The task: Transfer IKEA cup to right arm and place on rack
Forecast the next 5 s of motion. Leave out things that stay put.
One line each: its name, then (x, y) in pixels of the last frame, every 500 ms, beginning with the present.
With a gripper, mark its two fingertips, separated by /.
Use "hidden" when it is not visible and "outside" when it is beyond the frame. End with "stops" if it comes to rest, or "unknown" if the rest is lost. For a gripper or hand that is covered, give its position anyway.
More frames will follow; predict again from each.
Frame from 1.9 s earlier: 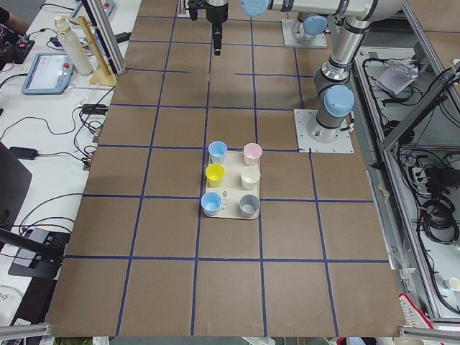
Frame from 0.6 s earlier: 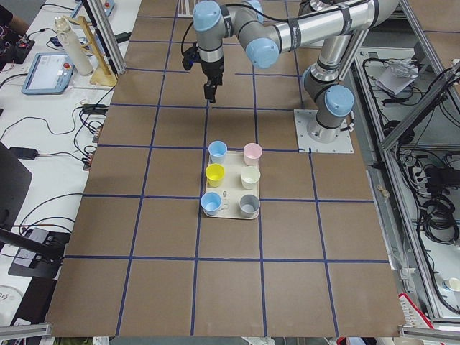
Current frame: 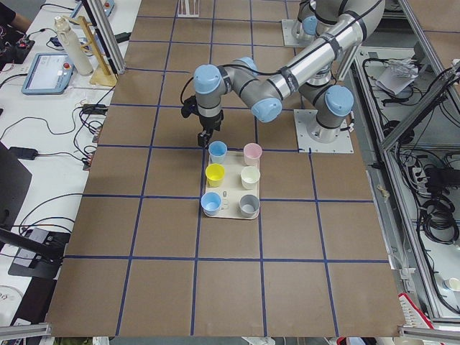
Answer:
robot's left gripper: (207, 150)/(217, 134) (200, 164)/(213, 149) (202, 166)/(214, 151) (206, 166)/(216, 152) (210, 163)/(215, 156) (215, 157)/(215, 156) (213, 133)/(213, 132) (218, 80)/(219, 80) (228, 36)/(228, 35) (231, 13)/(231, 12) (233, 2)/(233, 1)

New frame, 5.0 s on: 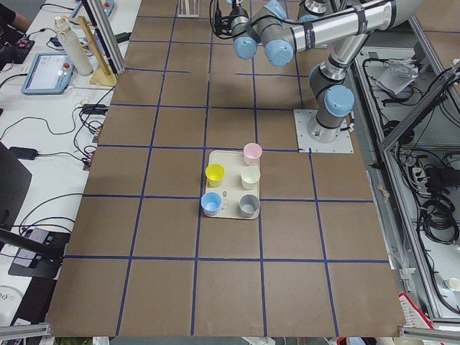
robot's left gripper: (233, 1)/(233, 1) outside outside outside outside outside (239, 5)/outside (240, 19)/outside (232, 54)/(234, 33) (220, 58)/(224, 43) (215, 54)/(218, 41)

